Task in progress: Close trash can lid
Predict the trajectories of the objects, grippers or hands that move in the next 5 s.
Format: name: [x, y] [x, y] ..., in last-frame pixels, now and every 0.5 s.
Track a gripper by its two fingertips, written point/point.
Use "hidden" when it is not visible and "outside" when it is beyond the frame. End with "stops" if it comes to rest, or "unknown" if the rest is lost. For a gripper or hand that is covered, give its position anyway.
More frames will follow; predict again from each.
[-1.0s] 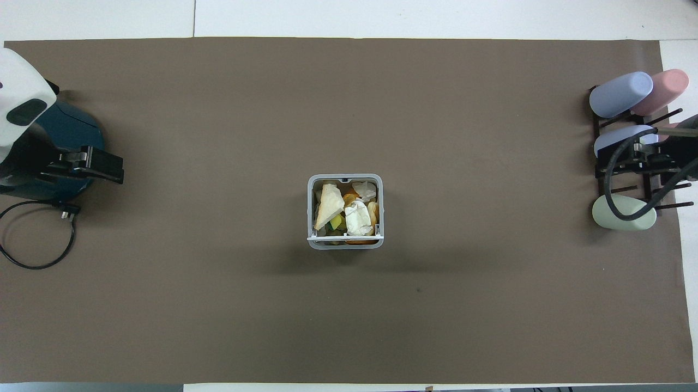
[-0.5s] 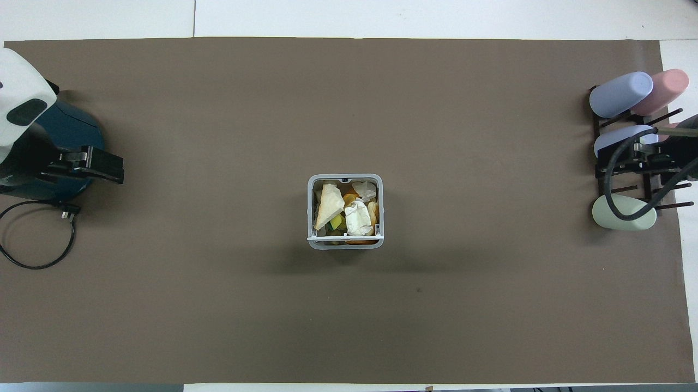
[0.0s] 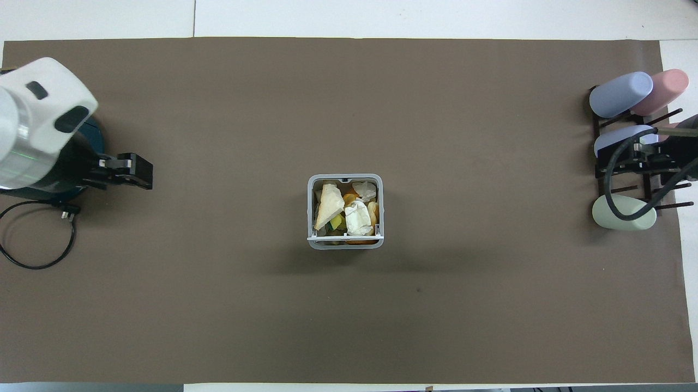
white trash can lid: [346, 238] [346, 238] [346, 238] [346, 238] [346, 230] [346, 220] [346, 212] stops
robot's left gripper: [145, 179]/[98, 181] [275, 245]/[274, 245] [325, 267]/[325, 267] [340, 253]/[339, 253] [336, 226]/[335, 227] [336, 206]/[336, 206] [336, 186]/[335, 186] [337, 181]/[337, 182] [338, 181]/[337, 181] [338, 181]/[337, 181] [300, 165]/[300, 165]

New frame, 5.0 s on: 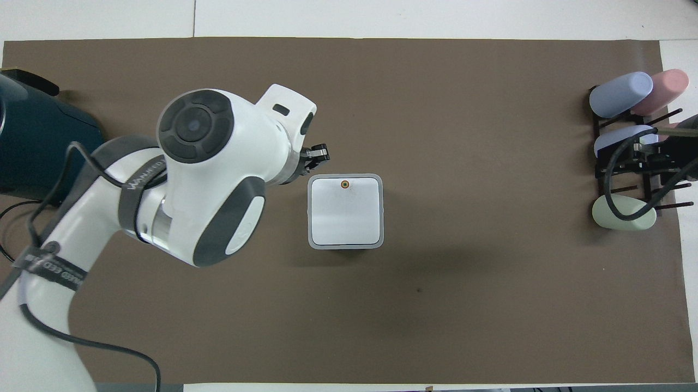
robot's left gripper: [300, 165]/[300, 165] [157, 154]/[145, 156] [106, 163]/[49, 165] [98, 190]/[38, 191] [95, 181]/[35, 183] [96, 181]/[35, 182] [96, 179]/[35, 180] [89, 177]/[28, 179] stops

